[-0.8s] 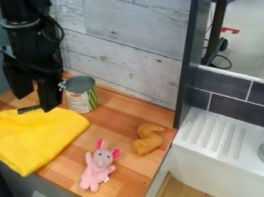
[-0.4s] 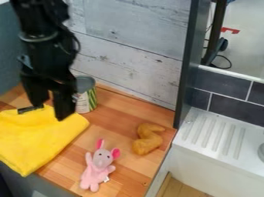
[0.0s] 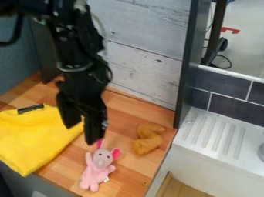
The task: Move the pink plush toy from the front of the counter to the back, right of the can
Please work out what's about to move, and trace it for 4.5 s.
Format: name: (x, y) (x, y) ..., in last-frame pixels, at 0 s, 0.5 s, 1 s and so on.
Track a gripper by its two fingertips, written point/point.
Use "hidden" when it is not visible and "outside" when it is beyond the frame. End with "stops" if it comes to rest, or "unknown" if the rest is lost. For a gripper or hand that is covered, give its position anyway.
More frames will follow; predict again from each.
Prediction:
pink plush mouse: (98, 167) (99, 167) (100, 169) (96, 164) (110, 121) (114, 115) (117, 109) (117, 107) (115, 107) (117, 111)
black robot gripper: (73, 126)/(94, 143) (87, 146)/(109, 162) (92, 170)/(114, 185) (91, 167)/(107, 176) (107, 125)/(122, 132) (110, 119)/(124, 124) (113, 112)/(126, 116) (110, 106)/(125, 110) (102, 100)/(123, 106) (90, 95)/(112, 99)

